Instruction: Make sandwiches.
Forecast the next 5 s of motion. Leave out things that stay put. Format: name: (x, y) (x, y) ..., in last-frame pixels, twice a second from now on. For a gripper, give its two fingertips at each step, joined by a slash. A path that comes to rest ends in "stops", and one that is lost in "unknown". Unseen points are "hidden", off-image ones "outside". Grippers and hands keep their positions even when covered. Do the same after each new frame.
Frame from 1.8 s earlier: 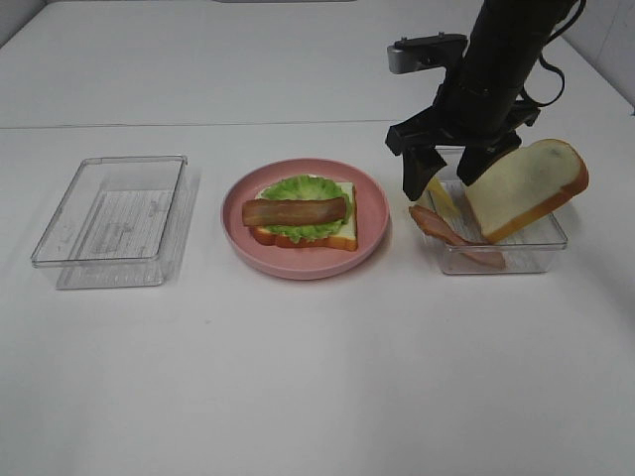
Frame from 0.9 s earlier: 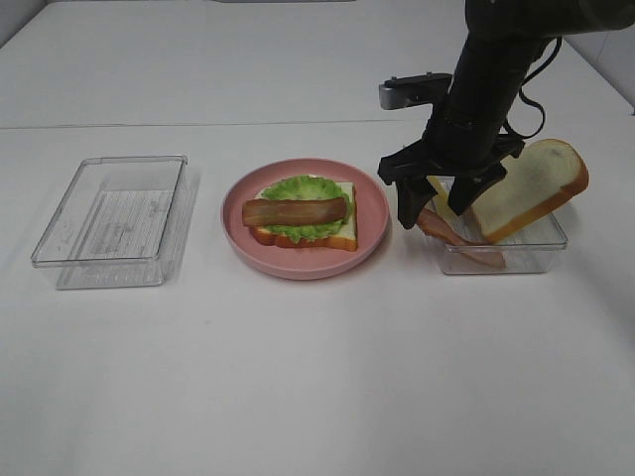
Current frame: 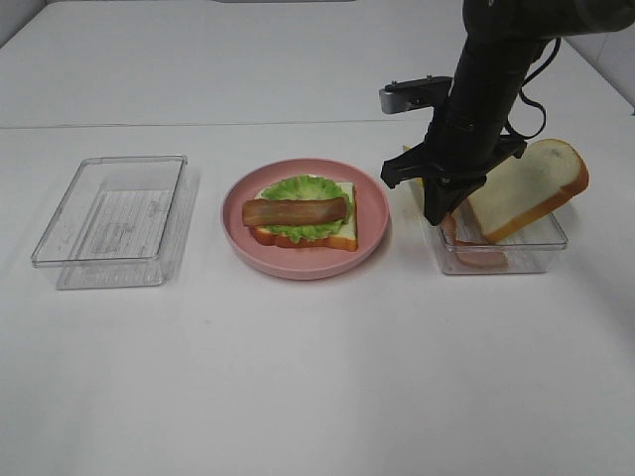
bacon strip: (459, 237) (458, 218) (393, 181) (324, 144) (262, 117) (254, 161) (266, 196) (281, 205) (297, 205) (306, 208) (307, 208)
black robot gripper: (434, 224)/(440, 221) (443, 196)/(449, 194) (382, 153)/(388, 156) (317, 110)/(321, 116) (259, 77)/(263, 88) (252, 123)/(256, 132) (280, 161)/(283, 169) (302, 169)/(306, 177) (323, 172)/(327, 179) (314, 177)/(364, 185) (354, 138)/(415, 126)

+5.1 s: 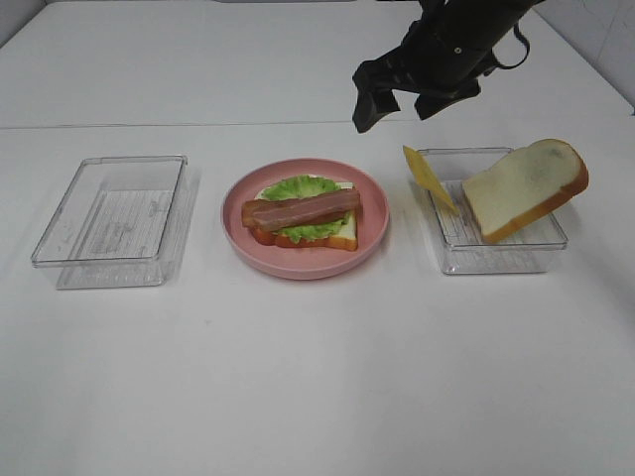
yellow cheese slice: (430, 179) (430, 179) (430, 179) (431, 180) (441, 180) (438, 165) (410, 124) (342, 116) (286, 143) (265, 171) (281, 198)
black robot gripper: (360, 132)/(422, 118) (394, 134)/(457, 111) (393, 158)/(451, 135) (397, 180)/(447, 161) (419, 178)/(438, 170) (430, 156)/(437, 153) (413, 109)/(418, 108) (347, 94)/(352, 99) (294, 116)/(299, 126) (273, 144)/(278, 154) (296, 176)/(300, 183)

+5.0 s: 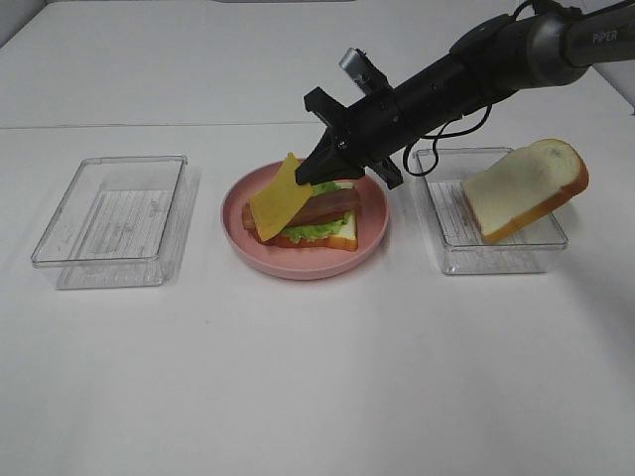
yellow cheese slice: (281, 198) (304, 201) (311, 206) stops
white bread slice: (525, 189) (525, 189) (525, 189) (525, 189) (525, 189) (525, 189) (524, 189) (523, 189) (516, 186) (503, 159) (456, 108)
black robot gripper: (296, 176)/(300, 183) (324, 184)/(328, 192) (322, 188)/(350, 195) (332, 160)/(393, 170) (439, 132)/(511, 120) (517, 118)/(587, 131) (542, 121)/(600, 148) (531, 150)/(581, 173) (547, 159)/(559, 169) (535, 131)/(547, 140) (498, 81)/(510, 95)

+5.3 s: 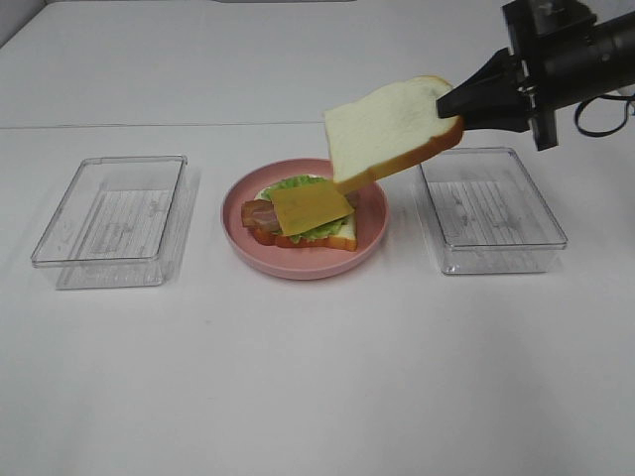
white bread slice: (392, 133) (340, 155) (302, 173) (303, 181) (302, 186) (302, 191) stops
black robot gripper: (438, 106)/(449, 126) (379, 134)/(390, 151) (337, 156)/(348, 173) (337, 164)/(352, 182) (338, 162)/(366, 187) (338, 161)/(380, 192) (357, 149)/(412, 175) (457, 141)/(534, 142) outside outside outside

